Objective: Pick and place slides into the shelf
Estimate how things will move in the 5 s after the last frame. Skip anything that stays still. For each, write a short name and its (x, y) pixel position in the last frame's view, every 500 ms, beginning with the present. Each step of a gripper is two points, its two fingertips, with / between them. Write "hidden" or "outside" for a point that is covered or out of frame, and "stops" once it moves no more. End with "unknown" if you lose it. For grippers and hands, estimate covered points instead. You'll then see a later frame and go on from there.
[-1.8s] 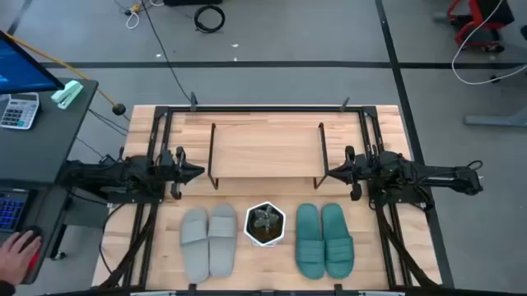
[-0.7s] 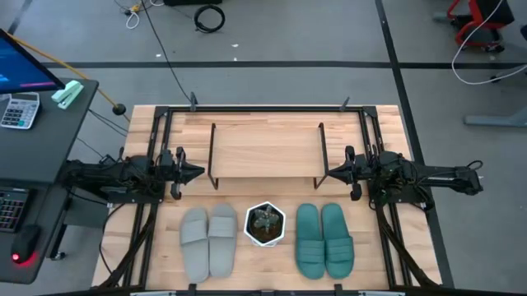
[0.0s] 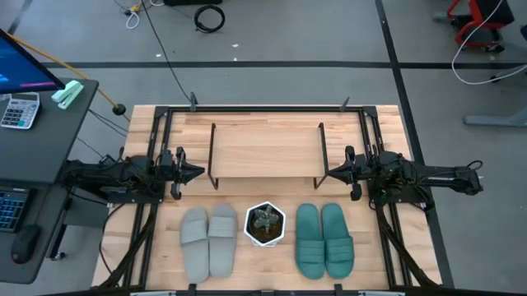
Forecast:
robot's left gripper: (205, 169)/(205, 170) (205, 169)/(205, 170) (205, 169)/(205, 170) (205, 169)/(205, 170) (205, 169)/(205, 170) (204, 169)/(204, 170) (204, 169)/(204, 169) (205, 173)/(204, 173) (190, 171)/(190, 171) (184, 184)/(184, 184) (188, 194)/(188, 194)
robot's right gripper: (326, 174)/(326, 173) (326, 174)/(326, 173) (326, 174)/(326, 173) (326, 174)/(326, 173) (326, 174)/(326, 173) (326, 173)/(326, 173) (326, 172)/(326, 172) (337, 177)/(338, 177) (350, 176)/(350, 176) (352, 187)/(352, 187) (350, 200)/(350, 200)

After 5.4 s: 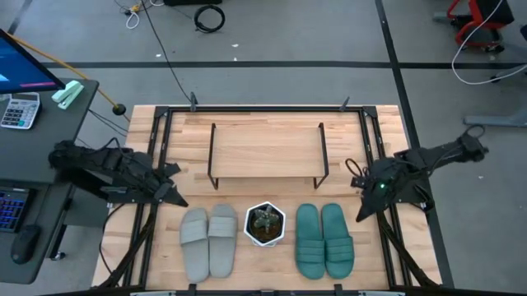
green slide sandal: (338, 241) (338, 241) (338, 241) (338, 241) (338, 241) (338, 241) (338, 241) (343, 239) (356, 235) (365, 238) (359, 225)
robot's left gripper: (188, 206)/(188, 206) (194, 225)/(194, 225) (191, 243)/(192, 243) stops
robot's right gripper: (356, 222)/(356, 222) (360, 249)/(360, 248) (351, 248)/(351, 246) (343, 242)/(342, 231) (343, 247)/(341, 233) (340, 253)/(338, 240) (339, 249)/(339, 246) (346, 249)/(346, 248) (359, 249)/(359, 248) (368, 252)/(368, 252) (360, 233)/(360, 233)

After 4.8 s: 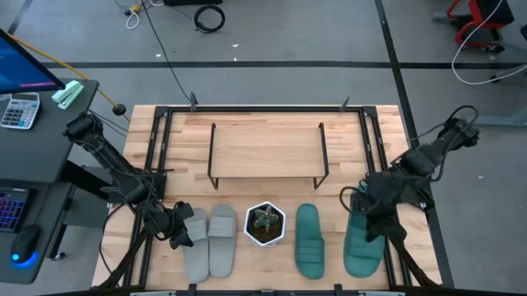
green slide sandal: (365, 230) (349, 218) (329, 198) (315, 173) (310, 162) (306, 166) (306, 166) stops
robot's right gripper: (368, 242)/(367, 241) (350, 228)/(350, 227) (330, 207)/(330, 207) (317, 182)/(317, 182) (311, 170)/(311, 170) (306, 173)/(306, 172) (308, 172)/(308, 172) (310, 174)/(310, 174) stops

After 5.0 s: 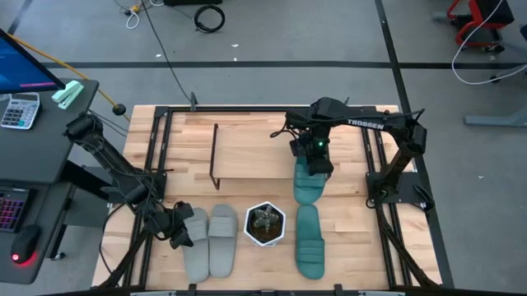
robot's left gripper: (192, 246)/(193, 246) (192, 246)/(193, 246) (192, 246)/(193, 246) (192, 246)/(193, 246) (192, 246)/(193, 246) (192, 245)/(193, 246) (192, 245)/(193, 246) (194, 244)/(194, 245) (200, 237)/(201, 238) stops
robot's right gripper: (314, 175)/(312, 170) (312, 169)/(309, 161) (312, 164)/(309, 154) (313, 162)/(310, 150) (315, 161)/(312, 148) (316, 155)/(314, 141) (307, 153)/(305, 138) (336, 193)/(334, 179) (344, 228)/(343, 215) (349, 246)/(347, 232) (335, 259)/(336, 245)

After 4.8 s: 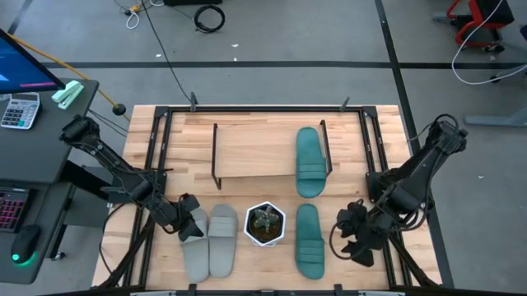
green slide sandal: (310, 242) (310, 242) (310, 242) (310, 242) (310, 242) (310, 242) (310, 242) (313, 242) (317, 243) (324, 257) (332, 261)
robot's left gripper: (203, 235)/(203, 235) (199, 238)/(200, 239) (193, 244)/(193, 245) stops
robot's right gripper: (342, 252)/(342, 238) (324, 264)/(326, 252) (313, 264)/(316, 251) (313, 256)/(315, 239) (314, 252)/(316, 235) (315, 250)/(318, 234) (314, 251)/(317, 236) (312, 255)/(315, 241) (316, 255)/(316, 254) (325, 271)/(325, 270) (334, 276)/(334, 275)

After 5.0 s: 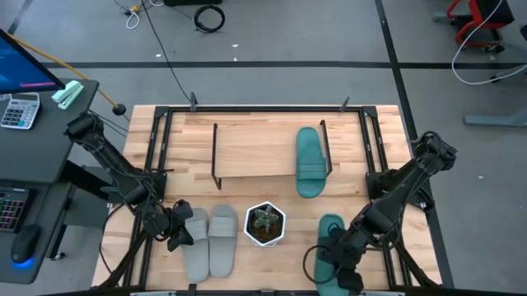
green slide sandal: (332, 261) (324, 227) (315, 194) (306, 164) (293, 146) (280, 144) (276, 149) (277, 151) (279, 153) (278, 155) (278, 157)
robot's right gripper: (334, 276)/(334, 275) (328, 241)/(328, 240) (320, 209)/(320, 208) (304, 176)/(304, 175) (295, 158)/(295, 158) (281, 155)/(281, 154) (277, 158)/(277, 157) (282, 160)/(282, 160) (280, 162)/(280, 162) (280, 168)/(280, 167) (280, 167)/(280, 167)

